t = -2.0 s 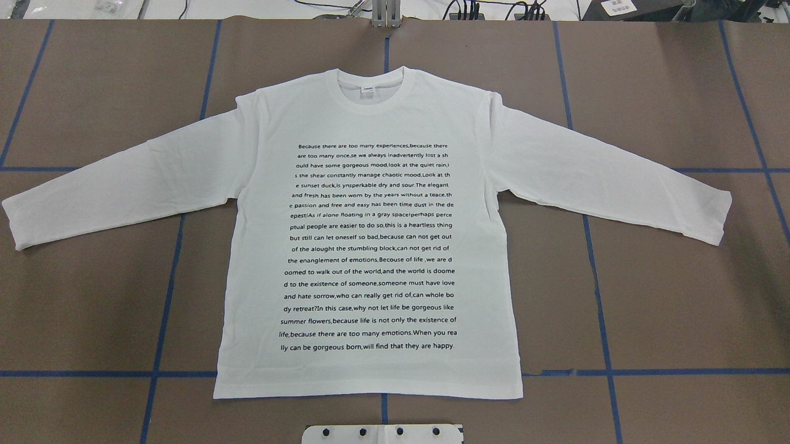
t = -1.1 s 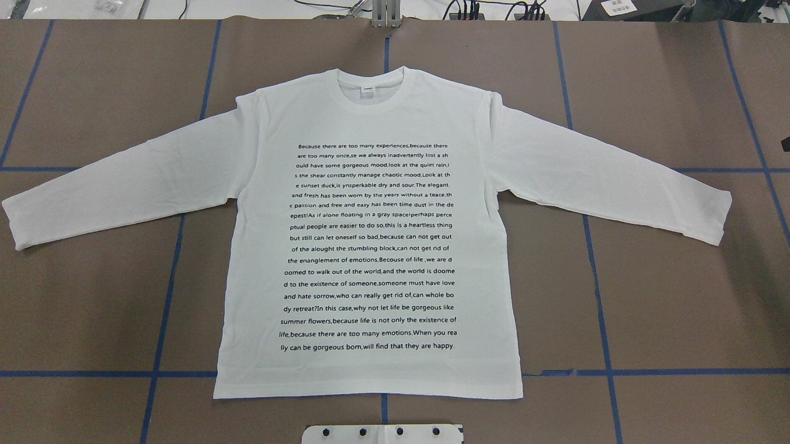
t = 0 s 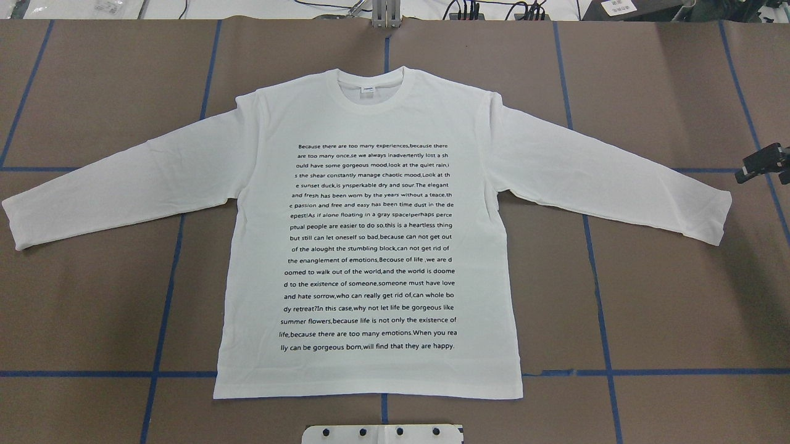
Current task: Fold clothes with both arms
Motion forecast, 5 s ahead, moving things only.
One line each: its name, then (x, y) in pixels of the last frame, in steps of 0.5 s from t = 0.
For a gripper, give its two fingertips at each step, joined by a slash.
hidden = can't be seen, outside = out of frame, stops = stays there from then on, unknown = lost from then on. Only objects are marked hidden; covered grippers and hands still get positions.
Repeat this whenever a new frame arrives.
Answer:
white long-sleeve printed shirt: (367, 226) (367, 226) (367, 226) (367, 226) (367, 226) (364, 226) (356, 226) (345, 229) stops
robot's right gripper: (731, 183)/(771, 184) (711, 192)/(747, 197) (709, 193)/(742, 197) (716, 197)/(732, 199) (718, 192)/(719, 192) (679, 172)/(680, 172) (554, 153)/(555, 154) (394, 113)/(395, 114) (277, 128)/(278, 128) (250, 136)/(251, 137) (234, 122)/(255, 141)

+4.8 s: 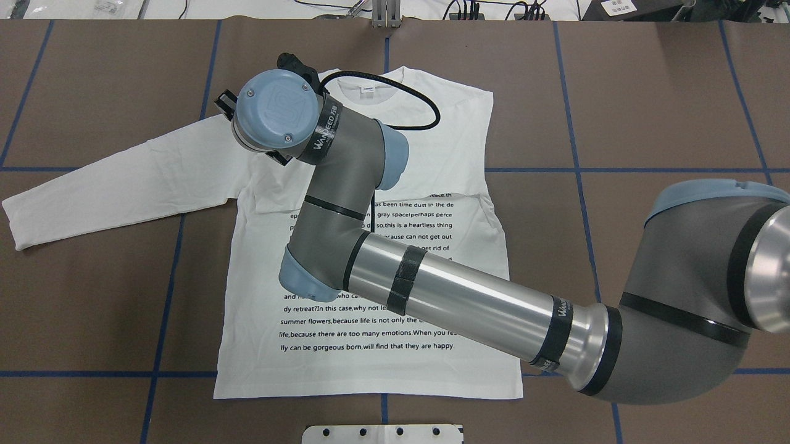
white long-sleeve printed shirt: (341, 231) (341, 231) (341, 231) (341, 231) (341, 231) (341, 231) (343, 231) (352, 231) (360, 234) (367, 237) (372, 239)
robot's left gripper: outside outside outside outside/(12, 202) outside/(18, 211) (3, 210)/(17, 211) (36, 187)/(36, 187) (138, 157)/(139, 157) (334, 137)/(335, 136) (461, 142)/(461, 142) (480, 162)/(481, 162)
robot's right gripper: (248, 132)/(253, 137) (240, 98)/(276, 133) (376, 69)/(410, 110) (455, 79)/(489, 119) (460, 81)/(494, 120) (460, 80)/(493, 120) (466, 79)/(500, 119) (537, 83)/(574, 117) (595, 106)/(635, 130) (615, 113)/(655, 135) (620, 116)/(661, 137)

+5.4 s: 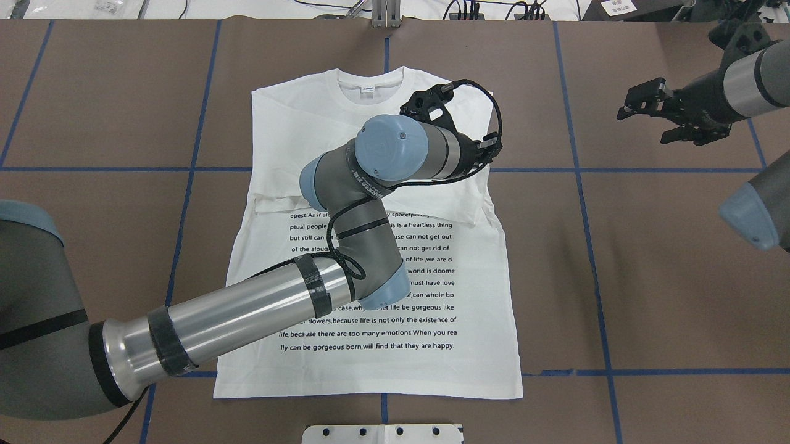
robot's left gripper: (480, 161)/(485, 159) (451, 173)/(486, 156) (386, 188)/(418, 173) (329, 193)/(360, 178) (318, 195)/(350, 180) (317, 195)/(348, 181) (318, 195)/(349, 181) (317, 195)/(348, 180) (314, 196)/(345, 182) (274, 221)/(305, 205) (246, 325)/(282, 308)
robot's right gripper: (620, 115)/(661, 137) (605, 135)/(645, 159) (547, 231)/(587, 259) (512, 319)/(551, 349) (492, 356)/(531, 387) (494, 365)/(531, 393) (496, 375)/(531, 401) (504, 384)/(526, 401) (513, 396)/(513, 396) stops

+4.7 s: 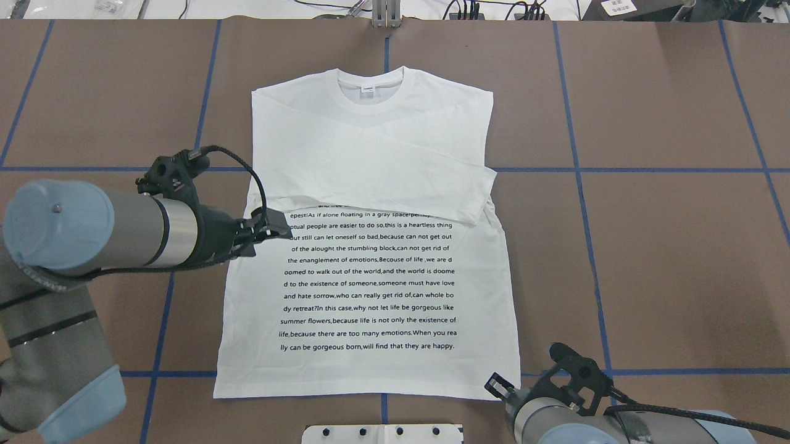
white long-sleeve printed shirt: (372, 239) (372, 239) (372, 239) (372, 239) (372, 239) (372, 239) (372, 239) (372, 239) (379, 254) (385, 264) (384, 255)
robot's left gripper: (258, 247)/(292, 230) (237, 353)/(273, 336) (212, 394)/(250, 375) (209, 409)/(246, 392) (211, 409)/(242, 395) (211, 404)/(240, 391) (212, 397)/(227, 390) (226, 394)/(227, 394) (239, 397)/(239, 396) (244, 413)/(244, 413) (263, 350)/(263, 350)
robot's right gripper: (513, 395)/(514, 395) (515, 397)/(515, 397) (516, 392)/(516, 392) (516, 391)/(517, 392) (516, 392)/(517, 392) (518, 392)/(518, 392) (518, 392)/(518, 392) (519, 389)/(520, 389) (533, 402)/(533, 403) (548, 421)/(549, 421) (527, 363)/(528, 363)

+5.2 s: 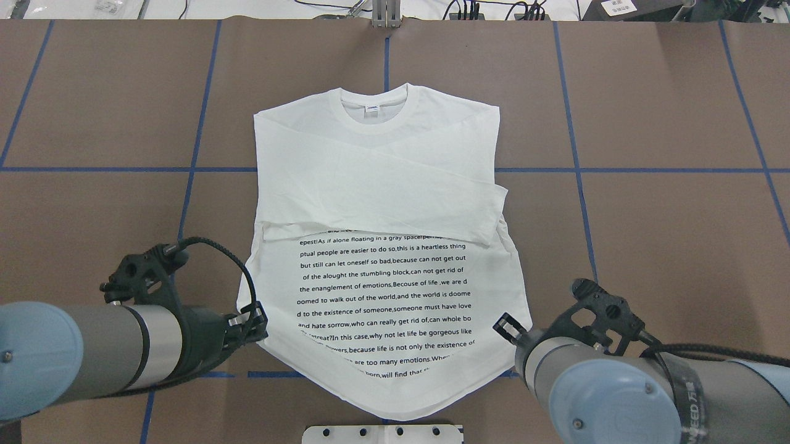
white long-sleeve printed shirt: (383, 249) (381, 205) (380, 175) (376, 168) stops
robot's left gripper: (260, 289)/(261, 289) (237, 167)/(237, 167) (241, 108)/(241, 108) (253, 102)/(253, 102) (253, 104)/(253, 104) (247, 100)/(255, 98) (239, 94)/(254, 88) stops
robot's right gripper: (521, 313)/(521, 313) (533, 203)/(534, 203) (528, 128)/(528, 128) (509, 110)/(509, 110) (502, 109)/(502, 110) (489, 96)/(505, 104) (494, 123)/(514, 138) (495, 179)/(518, 203) (495, 203)/(517, 227) (495, 211)/(516, 233) (509, 229)/(512, 231)

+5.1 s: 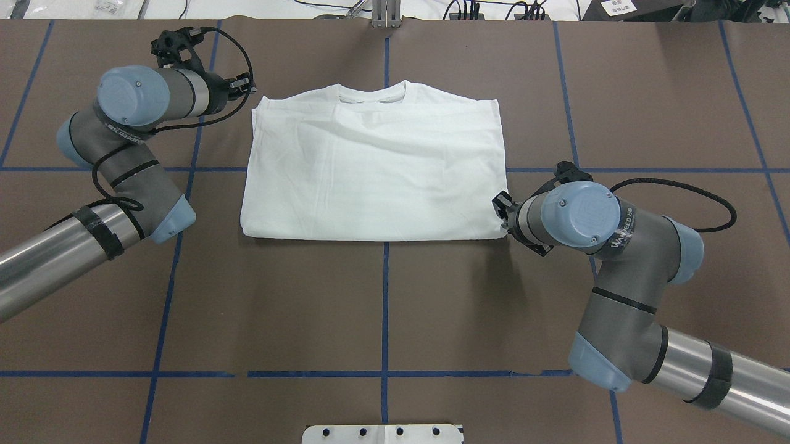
white long-sleeve printed shirt: (377, 165) (406, 201) (442, 264) (457, 304) (458, 308) (452, 303) (443, 296) (435, 290) (398, 256) (375, 225) (373, 223)
robot's left gripper: (235, 96)/(253, 90) (247, 96)/(265, 89) (285, 136)/(302, 125) (299, 200)/(318, 185) (290, 257)/(315, 239) (293, 292)/(319, 275) (302, 293)/(316, 284) (298, 256)/(298, 256) (286, 159)/(287, 159) (285, 106)/(288, 104) (278, 107)/(296, 97)
robot's right gripper: (512, 233)/(512, 233) (525, 292)/(525, 292) (536, 403)/(536, 403) outside (502, 363)/(540, 392) (489, 241)/(532, 272) (491, 224)/(535, 254) (491, 224)/(534, 254) (487, 224)/(530, 254) (460, 235)/(504, 263) (440, 266)/(483, 295)

